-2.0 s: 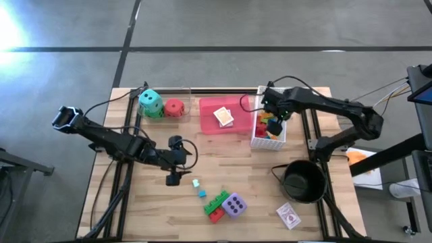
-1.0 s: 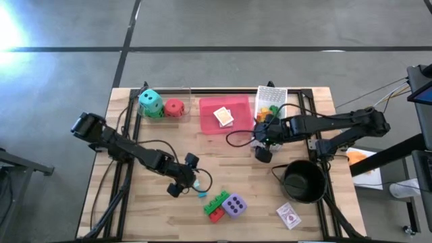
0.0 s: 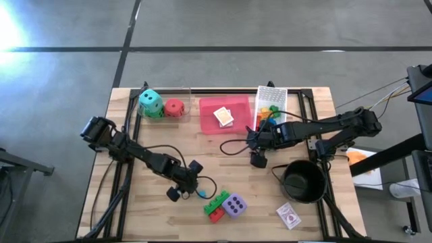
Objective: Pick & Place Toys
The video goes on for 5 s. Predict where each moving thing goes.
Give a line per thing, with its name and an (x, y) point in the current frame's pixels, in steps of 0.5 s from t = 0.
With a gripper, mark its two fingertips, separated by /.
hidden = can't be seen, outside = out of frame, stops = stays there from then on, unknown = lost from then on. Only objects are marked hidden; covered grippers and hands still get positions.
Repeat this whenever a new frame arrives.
small mint green block: hidden (195, 190) (201, 178) (204, 170) (205, 170) (205, 170) (205, 170) (206, 171) (206, 172) (209, 171) hidden
robot's left gripper: (196, 185)/(192, 189) (194, 187)/(192, 191) (203, 178)/(202, 182) (206, 172)/(205, 175) (207, 170)/(206, 174) (207, 172)/(206, 175) (207, 171)/(206, 175) (207, 171)/(206, 175) (207, 172)/(205, 176) (206, 170)/(200, 183) (198, 158)/(197, 171)
robot's right gripper: (251, 153)/(254, 138) (242, 164)/(242, 148) (232, 171)/(230, 154) (226, 177)/(222, 159) (214, 179)/(208, 161) (211, 179)/(204, 162) (208, 175)/(204, 165) (207, 175)/(203, 168) (207, 176)/(203, 168) (210, 176)/(206, 168) (222, 160)/(219, 152)

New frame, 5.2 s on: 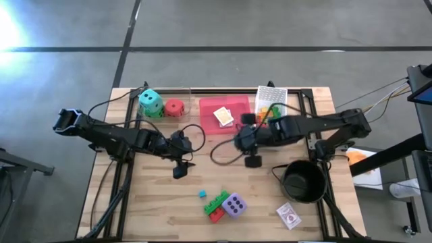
robot's left gripper: (193, 151)/(195, 165) (194, 150)/(195, 163) (193, 150)/(194, 164) (194, 150)/(195, 164) (194, 150)/(195, 164) (194, 150)/(195, 164) (194, 150)/(195, 164) (194, 150)/(195, 164) (196, 150)/(198, 164) (199, 161)/(200, 174) (200, 176)/(201, 186)
robot's right gripper: (235, 146)/(235, 138) (257, 115)/(261, 109) (266, 119)/(270, 115) (264, 123)/(268, 119) (264, 125)/(267, 121) (262, 127)/(265, 123) (262, 127)/(265, 123) (260, 128)/(265, 122) (263, 129)/(270, 120) (264, 137)/(271, 126) (253, 151)/(261, 140)

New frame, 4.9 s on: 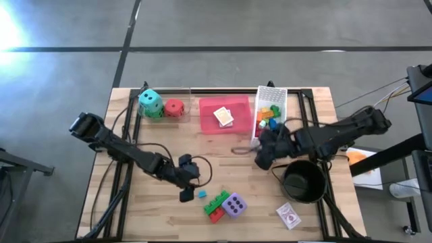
small turquoise block: (202, 194) (202, 194) (202, 194) (202, 194) (202, 193) (202, 190) (203, 190) (200, 181) (201, 182) stops
robot's left gripper: (200, 175)/(201, 185) (200, 180)/(202, 190) (202, 183)/(202, 200) (201, 184)/(202, 200) (202, 183)/(203, 197) (202, 187)/(203, 191) (204, 189)/(204, 193) (202, 179)/(201, 183) (202, 181)/(201, 185) (205, 180)/(204, 184) (206, 181)/(205, 185)
robot's right gripper: (257, 149)/(264, 138) (242, 159)/(249, 146) (240, 158)/(247, 145) (239, 159)/(246, 146) (239, 159)/(246, 146) (239, 159)/(246, 146) (231, 164)/(235, 149) (216, 182)/(215, 166) (208, 191)/(203, 177) (206, 188)/(201, 175) (204, 183)/(202, 176)

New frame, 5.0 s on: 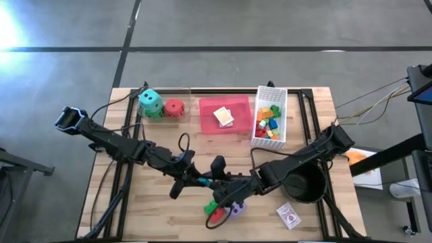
small turquoise block: (204, 182) (205, 184) (223, 160) (246, 129) (263, 107) (269, 102) hidden hidden hidden hidden hidden
robot's left gripper: (206, 181)/(205, 185) (206, 180)/(203, 188) (204, 173)/(200, 191) (196, 154)/(197, 172) stops
robot's right gripper: (204, 183)/(202, 176) (204, 183)/(202, 177) (215, 182)/(213, 176) (241, 140)/(242, 133) (263, 110)/(267, 106) (264, 110)/(268, 107) (263, 117)/(267, 114) (264, 119)/(267, 115) (265, 121)/(267, 118) (264, 122)/(268, 118) (262, 125)/(269, 117)

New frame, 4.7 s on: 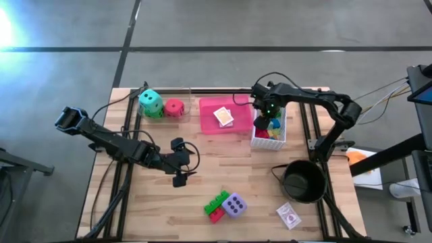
robot's left gripper: (195, 154)/(196, 172) (197, 154)/(199, 173) (196, 162)/(198, 179) (196, 162)/(198, 180) (203, 163)/(203, 183) (203, 167)/(201, 186) stops
robot's right gripper: (263, 124)/(267, 118) (263, 126)/(271, 117) (266, 125)/(274, 115) (263, 147)/(271, 136) (251, 177)/(259, 164) (239, 201)/(247, 188) (236, 203)/(245, 190) (235, 208)/(243, 195) (234, 207)/(239, 199) (236, 201)/(236, 201) (238, 193)/(238, 193)

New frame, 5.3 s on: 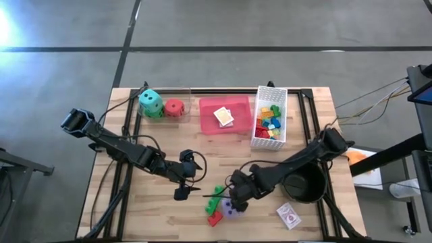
large purple die: (232, 207) (235, 207) (235, 207) (234, 207) (227, 197) (216, 184) (211, 179) stops
long green brick: (215, 200) (215, 200) (215, 200) (215, 200) (209, 196) (202, 191) stops
robot's left gripper: (202, 170)/(200, 189) (209, 181)/(205, 200) (213, 184)/(208, 203) (210, 184)/(204, 203) (208, 184)/(203, 203) (207, 178)/(205, 197) (204, 169)/(205, 187) (207, 167)/(206, 186) stops
robot's right gripper: (242, 188)/(242, 188) (241, 183)/(241, 183) (249, 207)/(249, 207) (248, 219)/(248, 219) (235, 209)/(235, 209) (223, 190)/(223, 190) (221, 186)/(221, 186) (223, 189)/(223, 189) stops

